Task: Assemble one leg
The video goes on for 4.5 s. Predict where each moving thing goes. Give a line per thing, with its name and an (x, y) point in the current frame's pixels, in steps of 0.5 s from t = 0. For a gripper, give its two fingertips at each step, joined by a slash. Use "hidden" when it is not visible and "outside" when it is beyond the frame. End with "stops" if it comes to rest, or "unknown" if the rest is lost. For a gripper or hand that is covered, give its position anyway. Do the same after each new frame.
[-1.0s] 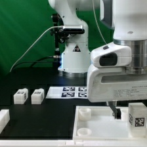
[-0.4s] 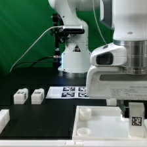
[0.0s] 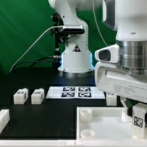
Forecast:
white square tabletop: (114, 124) (114, 124) (114, 124) (114, 124) (114, 124) (114, 123) (114, 121) (113, 121) (112, 122) (111, 124)
gripper: (134, 116)/(146, 120) (136, 115)/(139, 121) (136, 113)/outside (129, 115)/outside (133, 119)/outside (135, 118)/outside (142, 116)/(145, 124) (142, 116)/(139, 124) (145, 113)/(141, 128) outside

